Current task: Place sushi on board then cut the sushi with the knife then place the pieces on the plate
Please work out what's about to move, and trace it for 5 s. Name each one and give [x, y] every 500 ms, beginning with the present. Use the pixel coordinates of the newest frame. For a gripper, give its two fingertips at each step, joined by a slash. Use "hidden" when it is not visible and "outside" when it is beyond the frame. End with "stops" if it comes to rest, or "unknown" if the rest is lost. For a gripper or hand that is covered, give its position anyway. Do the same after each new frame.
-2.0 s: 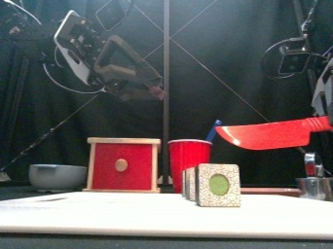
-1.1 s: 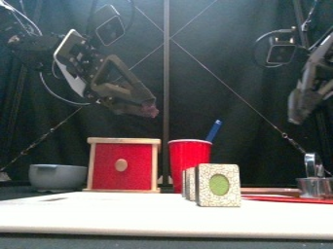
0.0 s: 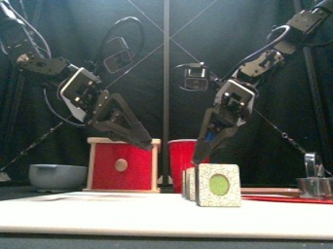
sushi piece with red centre: [196, 184] [196, 184] [195, 184] [212, 181] [230, 179] [244, 178] [241, 182] stops
robot's right gripper: [192, 147]/[190, 155] [189, 154]/[187, 162] [185, 166]/[184, 171] [216, 160]/[213, 166] [237, 151]/[237, 157] [233, 172]/[238, 176] [233, 162]/[237, 168] [227, 124]/[223, 141] [210, 136]/[205, 151] [204, 145]/[199, 159] [203, 151]/[198, 164]

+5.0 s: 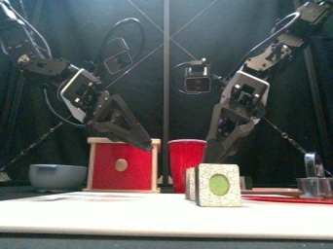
sushi piece with green centre: [201, 184] [201, 184] [200, 184] [219, 168] [238, 152] [258, 159] [271, 183] stops
robot's right gripper: [203, 151]/[198, 164] [200, 157]/[196, 169] [195, 160]/[190, 170] [194, 161]/[192, 167] [230, 141]/[228, 148] [251, 154]/[251, 157] [258, 175]/[261, 177] [247, 140]/[242, 149] [224, 116]/[211, 131] [213, 128]/[198, 143] [207, 147]/[193, 158]

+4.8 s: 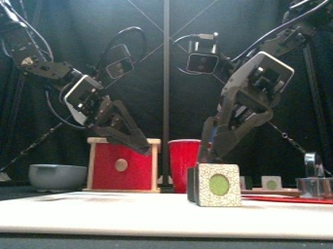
sushi piece with green centre: [271, 183] [271, 183] [271, 183] [272, 183] [274, 185] [276, 186] stops
sushi piece with red centre: [207, 185] [219, 174] [232, 163] [247, 156] [271, 165] [294, 175] hidden hidden hidden hidden hidden
robot's right gripper: [209, 141]/[195, 153] [201, 156]/[188, 165] [205, 164]/[197, 168] [243, 146]/[239, 152] [269, 163]/[270, 166] [283, 175]/[285, 177] [280, 170]/[283, 174] [251, 114]/[245, 130] [236, 112]/[221, 134] [222, 136]/[205, 156] [208, 155]/[196, 167]

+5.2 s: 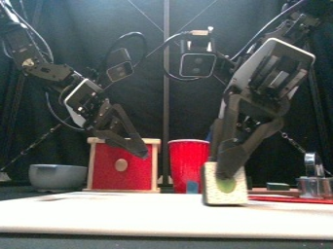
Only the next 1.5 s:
sushi piece with green centre: [224, 184] [255, 154] [263, 161] [266, 184]
robot's left gripper: [134, 155]/[128, 153] [134, 155]/[128, 153] [135, 153]/[130, 150] [140, 136]/[136, 130]
robot's right gripper: [212, 158]/[202, 167] [244, 143]/[239, 152] [252, 158]/[253, 160] [254, 168]/[258, 169]

